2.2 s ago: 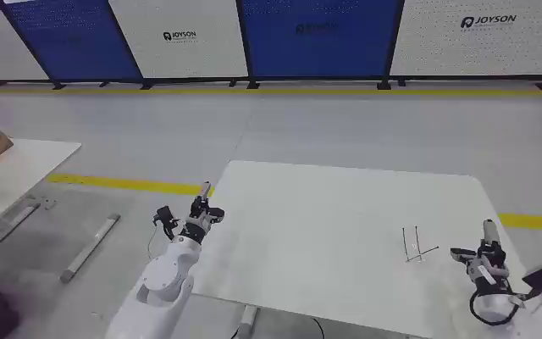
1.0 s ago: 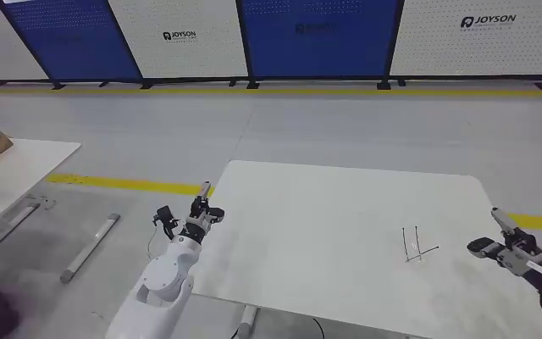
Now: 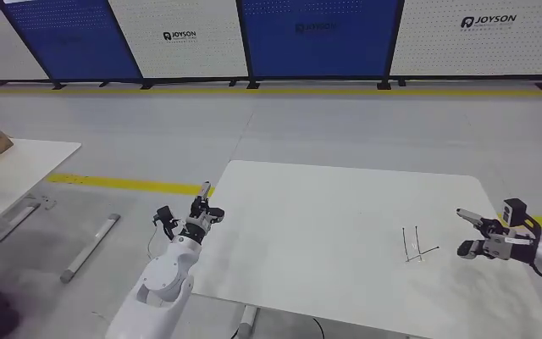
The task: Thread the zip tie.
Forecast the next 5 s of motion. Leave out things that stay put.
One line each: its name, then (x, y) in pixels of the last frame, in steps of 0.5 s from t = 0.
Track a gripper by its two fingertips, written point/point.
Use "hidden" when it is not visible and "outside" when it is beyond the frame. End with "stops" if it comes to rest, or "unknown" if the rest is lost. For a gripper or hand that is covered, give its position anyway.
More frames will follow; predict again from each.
black zip tie: (423, 253) (423, 253) (423, 253) (423, 253) (423, 253) (423, 253) (422, 254) (422, 254) (424, 248) (424, 236) (406, 218)
robot's left gripper: (218, 208)/(207, 180) (218, 208)/(207, 180) (218, 208)/(207, 180) (218, 208)/(207, 180) (218, 208)/(207, 180) (218, 208)/(207, 180) (218, 208)/(207, 180) (218, 208)/(207, 180) (218, 208)/(207, 180) (218, 208)/(207, 180) (244, 212)/(239, 186)
robot's right gripper: (459, 210)/(458, 250) (442, 220)/(449, 252) (439, 227)/(454, 255) (429, 234)/(449, 258) (428, 231)/(447, 255) (427, 236)/(440, 252) (429, 241)/(436, 250) (432, 247)/(433, 247) (440, 242)/(440, 242) (443, 232)/(442, 233) (417, 210)/(416, 210)

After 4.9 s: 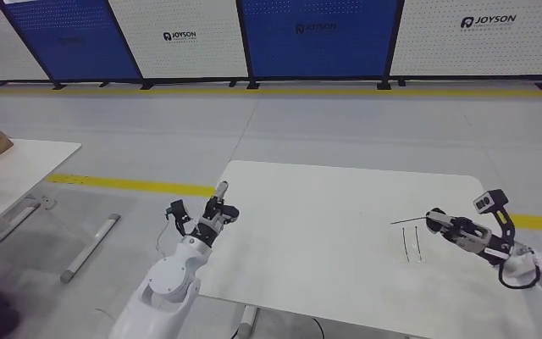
black zip tie: (410, 220) (391, 214) (362, 213) (348, 218) (330, 223) stops
robot's left gripper: (233, 207)/(226, 180) (261, 228)/(264, 203) (292, 244)/(300, 220) (298, 246)/(307, 220) (323, 254)/(338, 230) (325, 241)/(330, 210) (325, 240)/(330, 210) (326, 235)/(330, 203) (326, 235)/(331, 206) (331, 220)/(332, 215) (332, 218)/(332, 218)
robot's right gripper: (426, 214)/(426, 214) (401, 211)/(401, 211) (370, 210)/(370, 210) (366, 212)/(366, 212) (343, 219)/(343, 219) stops

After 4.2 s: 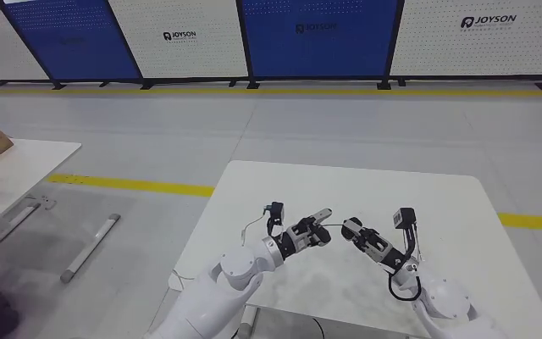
black zip tie: (329, 225) (329, 225) (329, 225) (329, 225) (323, 220) (322, 220) (321, 220) (318, 218) (311, 213) (307, 209) (307, 205)
robot's left gripper: (327, 232)/(330, 207) (332, 218)/(332, 218) (332, 219)/(332, 219) (329, 218)/(329, 218) (322, 213)/(322, 213) (321, 215)/(321, 214) (321, 215)/(321, 214) (321, 214)/(321, 214) (307, 199)/(307, 199) (311, 213)/(311, 213) (310, 222)/(310, 222)
robot's right gripper: (343, 222)/(343, 222) (343, 222)/(343, 222) (343, 222)/(343, 222) (354, 216)/(348, 230) (372, 213)/(364, 234) (392, 210)/(393, 227) (386, 210)/(399, 230) stops

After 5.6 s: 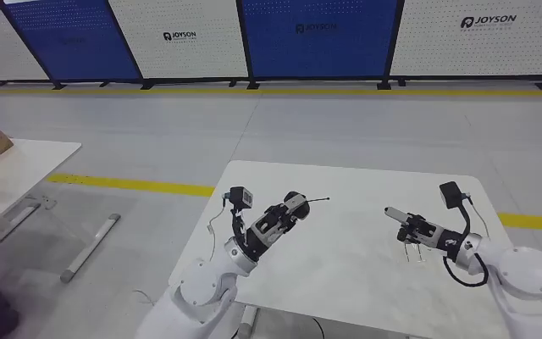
black zip tie: (308, 201) (309, 213) (312, 222) stops
robot's left gripper: (306, 194)/(306, 194) (309, 210)/(310, 209) (312, 216)/(312, 216) stops
robot's right gripper: (386, 210)/(399, 230) (386, 210)/(399, 230) (386, 210)/(399, 230) (397, 211)/(425, 219) (378, 219)/(416, 224) (378, 221)/(416, 224) (394, 233)/(435, 232) (390, 238)/(432, 236) (396, 240)/(422, 241) (395, 241)/(418, 243) (397, 243)/(413, 244)

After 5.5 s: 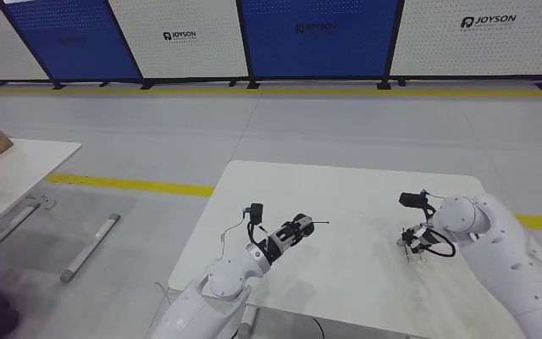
black zip tie: (405, 245) (405, 245) (403, 242) (410, 235) (418, 232) (418, 232) (415, 224) (412, 215) (408, 208) (402, 207) (395, 206)
robot's right gripper: (396, 245)/(411, 246) (396, 247)/(411, 248) (403, 245)/(403, 245) (411, 234)/(411, 234) (415, 234)/(415, 234) (415, 234)/(415, 234) (415, 234)/(415, 234) (410, 227)/(410, 227) (403, 209)/(404, 209) stops

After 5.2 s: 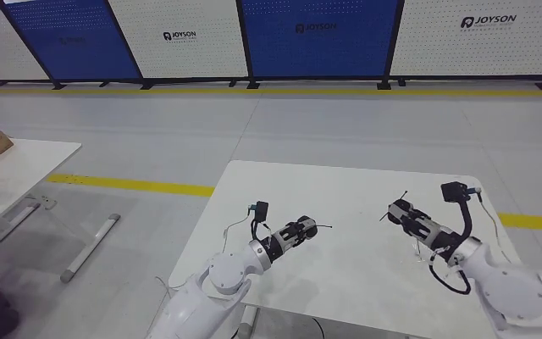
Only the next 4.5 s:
black zip tie: (314, 225) (315, 222) (316, 215) stops
black zip tie: (393, 206) (382, 207) (381, 206) (367, 204) (353, 203) (351, 203) (348, 203) (347, 203) (348, 203) (344, 205)
robot's right gripper: (387, 206)/(388, 206) (377, 207)/(378, 207) (377, 207)/(378, 207) (357, 202)/(358, 202) (349, 203)/(349, 203) (346, 202)/(346, 203) (345, 203)/(345, 203) (344, 203)/(344, 203) (345, 201)/(345, 201) (341, 205)/(341, 205)

